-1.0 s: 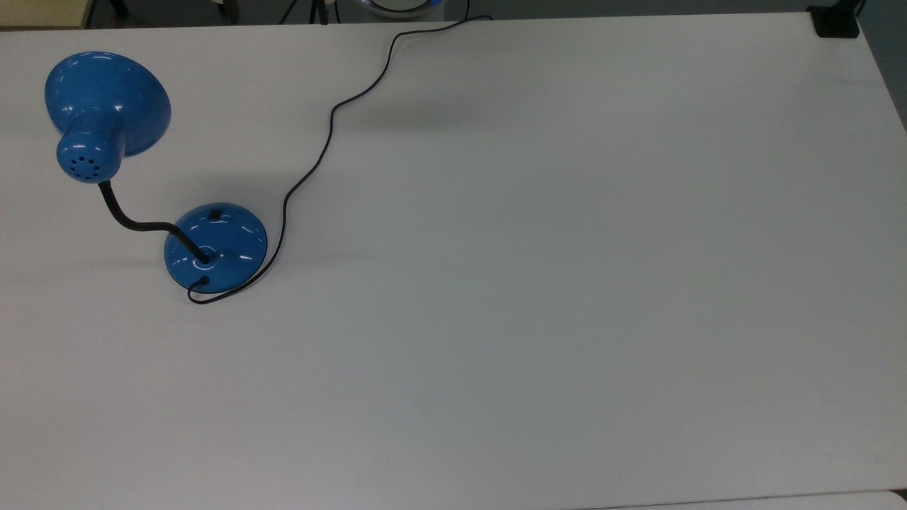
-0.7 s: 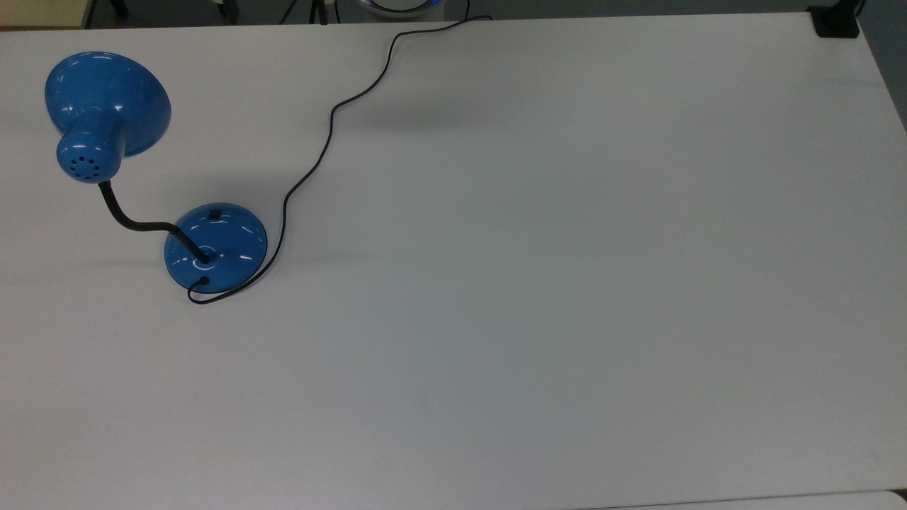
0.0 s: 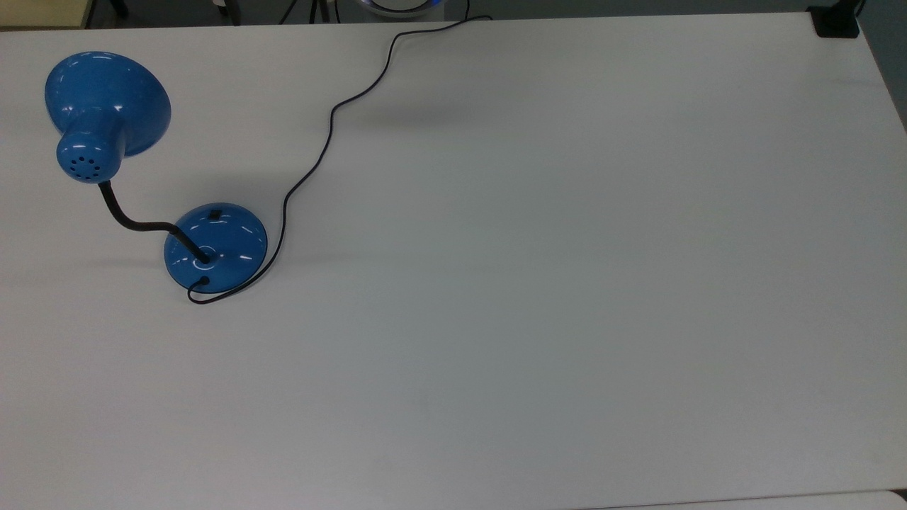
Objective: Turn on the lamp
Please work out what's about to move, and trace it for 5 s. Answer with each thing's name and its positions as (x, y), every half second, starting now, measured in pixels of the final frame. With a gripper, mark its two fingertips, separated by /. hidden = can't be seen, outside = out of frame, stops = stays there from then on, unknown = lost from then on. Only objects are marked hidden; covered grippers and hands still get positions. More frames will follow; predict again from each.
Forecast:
gripper: (240, 21)/(320, 17) (224, 25)/(274, 11) (239, 94)/(240, 94) (232, 155)/(232, 155) (212, 198)/(212, 198) (211, 211)/(212, 211) (214, 220)/(215, 220) stops

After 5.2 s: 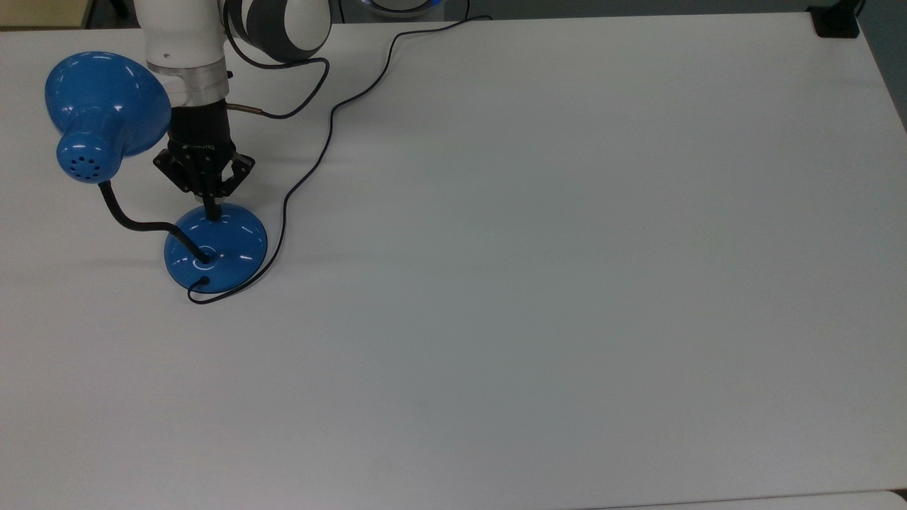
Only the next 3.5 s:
gripper: (215, 217)/(216, 217) (216, 218)/(216, 218) (216, 219)/(216, 219) (210, 208)/(210, 208) (235, 153)/(236, 153) (246, 31)/(249, 31) (251, 1)/outside (244, 14)/(325, 7)

